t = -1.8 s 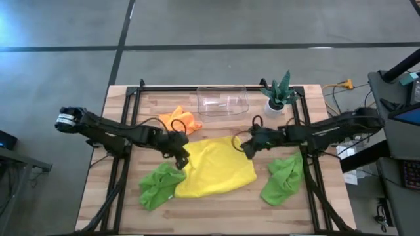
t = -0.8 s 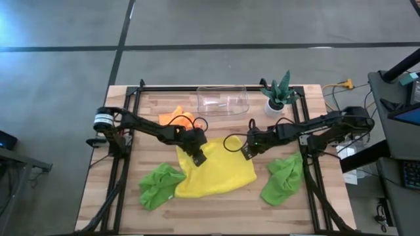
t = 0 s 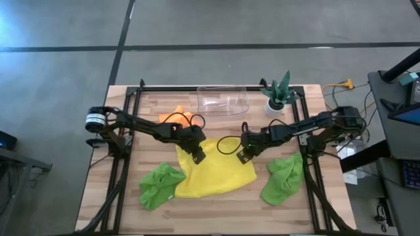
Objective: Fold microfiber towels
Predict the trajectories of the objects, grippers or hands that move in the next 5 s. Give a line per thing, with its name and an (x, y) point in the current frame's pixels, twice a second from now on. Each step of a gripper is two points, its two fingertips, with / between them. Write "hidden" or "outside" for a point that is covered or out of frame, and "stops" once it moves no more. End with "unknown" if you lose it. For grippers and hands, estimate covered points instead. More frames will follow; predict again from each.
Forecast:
yellow microfiber towel: (215, 167) (211, 167) (204, 168) (202, 169) (201, 169) (200, 169) (197, 170) (197, 171) stops
robot's left gripper: (204, 155)/(204, 155) (198, 138)/(198, 138) (189, 132)/(189, 132) (184, 133)/(184, 133) (189, 142)/(189, 142) (188, 144)/(188, 144) (172, 134)/(172, 134) (172, 132)/(172, 132) (177, 132)/(177, 132) (173, 128)/(173, 128) (173, 128)/(173, 128)
robot's right gripper: (244, 155)/(244, 155) (231, 150)/(231, 150) (211, 156)/(211, 156) (206, 166)/(207, 165) (205, 165)/(205, 162) (205, 161)/(205, 161) (193, 159)/(193, 159) (186, 163)/(186, 163) (179, 162)/(181, 160) (179, 158)/(180, 153) (185, 159)/(186, 154)

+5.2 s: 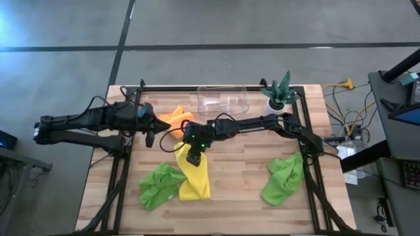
yellow microfiber towel: (194, 171) (194, 171) (199, 169) (212, 164) (220, 160) (220, 160) (220, 160) (220, 160) (220, 160) (220, 161) (217, 162)
robot's left gripper: (171, 126)/(171, 126) (169, 125)/(169, 125) (172, 127)/(172, 127) (178, 125)/(178, 125) (191, 129)/(191, 129) (207, 142)/(207, 142) (203, 141)/(203, 141) (195, 137)/(195, 137) (192, 137)/(192, 137) stops
robot's right gripper: (187, 158)/(189, 153) (201, 167)/(202, 160) (205, 168)/(206, 163) (227, 158)/(227, 154) (237, 150)/(238, 146) (243, 154)/(244, 153) (235, 153)/(238, 152) (232, 153)/(235, 152) (233, 153)/(233, 153) (232, 147)/(232, 147) (221, 161)/(221, 161)

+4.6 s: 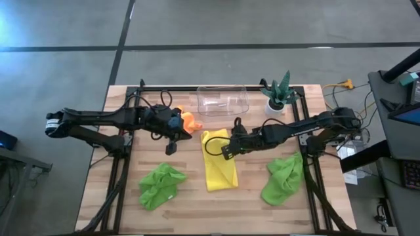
yellow microfiber towel: (220, 161) (216, 163) (212, 165) (207, 167) stops
robot's left gripper: (191, 138)/(191, 138) (189, 135)/(189, 135) (184, 132)/(184, 132) (180, 135)/(180, 135) (176, 136)/(176, 136) stops
robot's right gripper: (228, 148)/(228, 148) (218, 166)/(218, 166) (202, 176)/(202, 176) (190, 176)/(192, 175) (210, 173)/(212, 169) (221, 170)/(221, 168) (222, 170)/(222, 170) (220, 165)/(220, 165) (219, 168)/(220, 163) (224, 168)/(225, 164) (229, 166)/(229, 166)

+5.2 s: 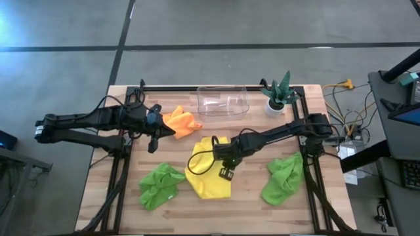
yellow microfiber towel: (209, 168) (209, 168) (209, 168) (210, 168) (211, 169) (214, 164) (216, 161) (216, 165) (217, 172) stops
robot's left gripper: (176, 133)/(176, 133) (182, 151)/(182, 151) (194, 145)/(194, 145) (205, 149)/(205, 149) (198, 156)/(198, 156) (199, 161)/(199, 161) (204, 148)/(204, 148) (200, 158)/(200, 158) (199, 167)/(199, 167) (189, 184)/(189, 184) (196, 186)/(195, 192)
robot's right gripper: (225, 167)/(226, 167) (208, 180)/(210, 177) (216, 183)/(218, 181) (224, 188)/(227, 187) (239, 179)/(241, 177) (241, 155)/(243, 153) (232, 163)/(233, 161) (235, 172)/(237, 170) (237, 170)/(238, 168) (245, 179)/(245, 173) (240, 175)/(239, 169)

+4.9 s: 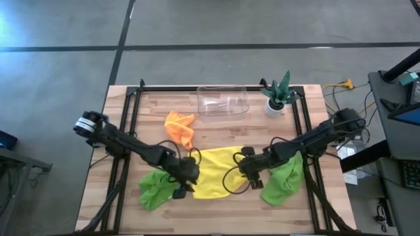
robot's left gripper: (196, 185)/(194, 191) (196, 188)/(196, 195) (197, 188)/(196, 195) (197, 188)/(196, 195) (197, 189)/(196, 195) (197, 189)/(196, 195) (197, 189)/(196, 195) (197, 189)/(196, 195) (197, 189)/(196, 195) (190, 196)/(188, 202) (189, 191)/(187, 198)

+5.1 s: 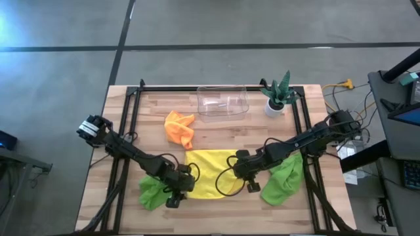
yellow microfiber towel: (214, 174) (214, 174) (215, 170) (217, 167) (219, 172) (231, 199) (237, 218) (232, 212) (229, 198) (227, 189) (224, 180)
robot's left gripper: (189, 192)/(187, 199) (192, 193)/(191, 195) (194, 186)/(194, 187) (195, 161)/(195, 161) (193, 166)/(193, 166) (195, 199)/(195, 199) (191, 223)/(191, 223) (191, 195)/(191, 195) (193, 171)/(193, 171) (195, 149)/(195, 149) (195, 136)/(195, 136)
robot's right gripper: (238, 178)/(238, 178) (238, 178)/(238, 178) (238, 173)/(238, 173) (248, 155)/(248, 155) (257, 160)/(257, 160) (286, 188)/(286, 188) (289, 221)/(289, 221) (277, 191)/(277, 191) (262, 166)/(262, 166) (254, 149)/(254, 149) (251, 137)/(251, 136)

